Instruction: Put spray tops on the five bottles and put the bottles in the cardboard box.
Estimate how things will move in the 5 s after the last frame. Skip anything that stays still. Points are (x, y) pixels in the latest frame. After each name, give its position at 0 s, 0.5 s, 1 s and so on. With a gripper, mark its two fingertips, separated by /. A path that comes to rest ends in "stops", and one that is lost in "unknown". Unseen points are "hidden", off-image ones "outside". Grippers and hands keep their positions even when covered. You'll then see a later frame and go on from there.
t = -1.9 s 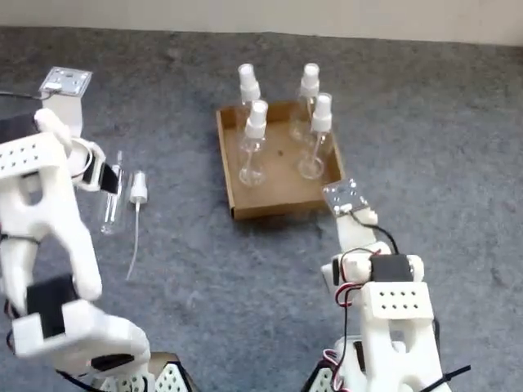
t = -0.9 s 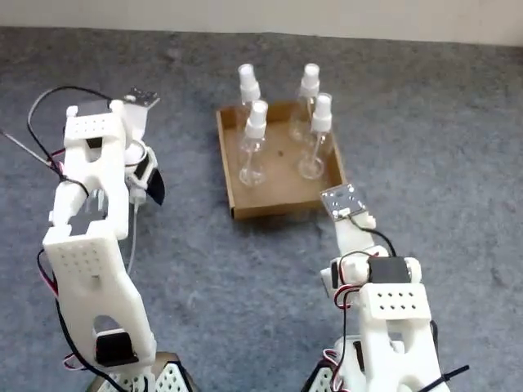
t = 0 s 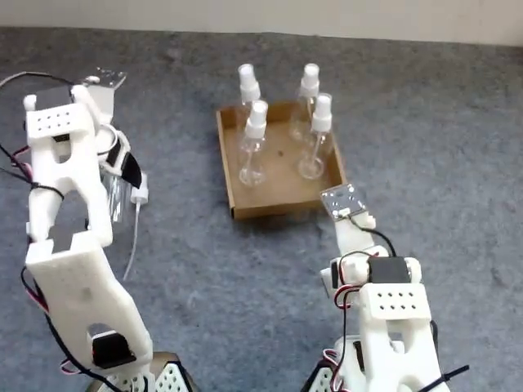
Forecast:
clear plastic bottle: (115, 192) (113, 189) (110, 185) (202, 234) (280, 275) (300, 283) (299, 283) (297, 283) (297, 284) (394, 264) (455, 241)
left gripper: (101, 185)/(139, 189) (102, 187)/(141, 190) (100, 176)/(132, 182) (199, 222)/(224, 234) (281, 259)/(300, 277) (266, 250)/(288, 263) (145, 194)/(183, 200) (92, 198)/(133, 198) (92, 198)/(133, 198) (102, 202)/(140, 204) (129, 191)/(159, 195)
right gripper: (334, 284)/(349, 278) (334, 284)/(349, 279) (334, 285)/(349, 279) (367, 292)/(383, 291) (393, 298)/(411, 301) (377, 291)/(403, 294) (320, 270)/(354, 267) (281, 271)/(315, 266) (291, 266)/(315, 269) (381, 252)/(406, 252) (437, 254)/(460, 238)

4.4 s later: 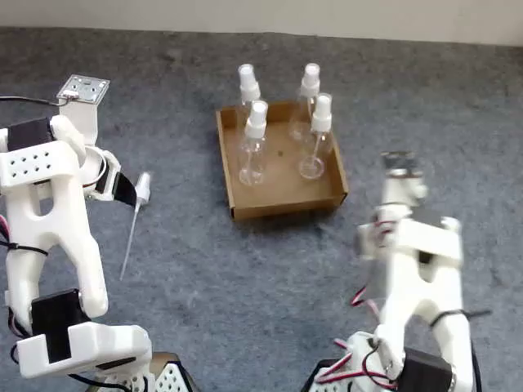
clear plastic bottle: (378, 269) (454, 242) (455, 240) (451, 236) (446, 232) (441, 229) hidden hidden hidden hidden (219, 254)
white spray top with tube: (137, 207) (137, 207) (140, 209) (150, 219) (159, 229) (169, 238) (169, 238) (169, 237) (146, 206) (119, 171) (106, 158)
left gripper: (96, 204)/(135, 206) (127, 191)/(159, 195) (137, 192)/(160, 196) (149, 202)/(171, 207) (161, 212)/(181, 218) (173, 221)/(191, 229) (173, 221)/(191, 229) (173, 220)/(191, 227) (144, 180)/(162, 183) (103, 142)/(122, 134) (70, 141)/(95, 122)
right gripper: (368, 252)/(392, 255) (436, 255)/(459, 238) (440, 252)/(462, 236) (432, 249)/(456, 233) (425, 245)/(450, 231) (418, 241)/(445, 228) (425, 252)/(452, 244) (422, 249)/(450, 243) (357, 237)/(383, 227) (267, 236)/(293, 219) (203, 258)/(234, 236)

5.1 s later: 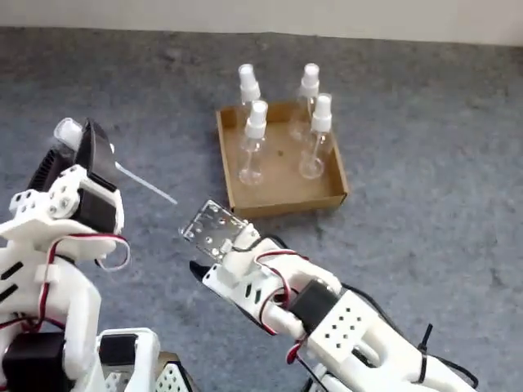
clear plastic bottle: (219, 254) (226, 240) (222, 245) (222, 245) (222, 245) (228, 241) (232, 237) (233, 236) (234, 238) (237, 239) (235, 229)
white spray top with tube: (104, 156) (122, 163) (125, 166) (122, 162) (146, 171) (184, 192) (203, 204) (206, 206) (209, 204) (213, 202) (212, 193)
left gripper: (63, 140)/(89, 119) (84, 149)/(114, 127) (92, 150)/(120, 131) (85, 146)/(115, 127) (114, 150)/(143, 135) (156, 168)/(186, 161) (177, 181)/(207, 178) (181, 185)/(211, 182) (182, 183)/(214, 180) (186, 181)/(218, 178) (186, 184)/(220, 187)
right gripper: (190, 262)/(222, 239) (199, 246)/(230, 225) (195, 251)/(227, 229) (195, 251)/(227, 229) (195, 251)/(227, 229) (197, 247)/(232, 226) (202, 243)/(237, 221) (205, 242)/(240, 220) (206, 242)/(241, 216) (211, 242)/(243, 209) (209, 233)/(240, 202)

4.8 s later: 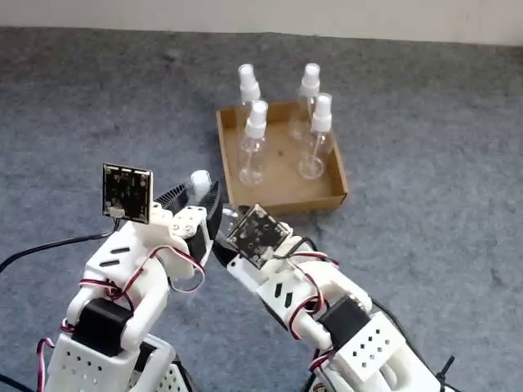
clear plastic bottle: (239, 239) (231, 214) (223, 188) (215, 163) (261, 162) (286, 150) (289, 154) (286, 173) (285, 173) (286, 171) (286, 165)
white spray top with tube: (215, 203) (208, 177) (201, 152) (194, 127) (254, 121) (289, 114) (292, 123) (285, 144) (284, 144) (288, 142) (287, 134)
left gripper: (188, 183)/(218, 180) (184, 186)/(222, 198) (180, 188)/(226, 215) (177, 191)/(230, 232) (174, 186)/(236, 206) (167, 183)/(224, 190) (163, 183)/(215, 187) stops
right gripper: (213, 243)/(243, 210) (203, 219)/(236, 190) (194, 195)/(230, 170) (184, 171)/(224, 149) (233, 158)/(274, 146) (266, 140)/(303, 138) (272, 144)/(306, 144) (266, 164)/(302, 162) (266, 165)/(301, 162) (268, 163)/(302, 161) (269, 163)/(308, 159)

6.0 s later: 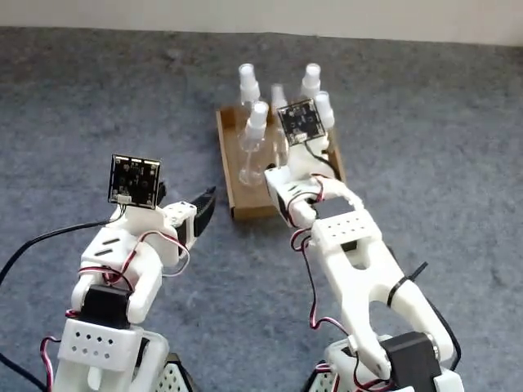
left gripper: (163, 183)/(215, 187) (158, 183)/(209, 185) (152, 183)/(204, 183) (138, 199)/(188, 195) (127, 224)/(172, 215) (136, 264)/(161, 258) (137, 273)/(159, 269) stops
right gripper: (270, 165)/(324, 155) (293, 175)/(330, 169) (317, 185)/(337, 182) (320, 223)/(333, 218) (318, 262)/(330, 256) (323, 279)/(335, 274) stops

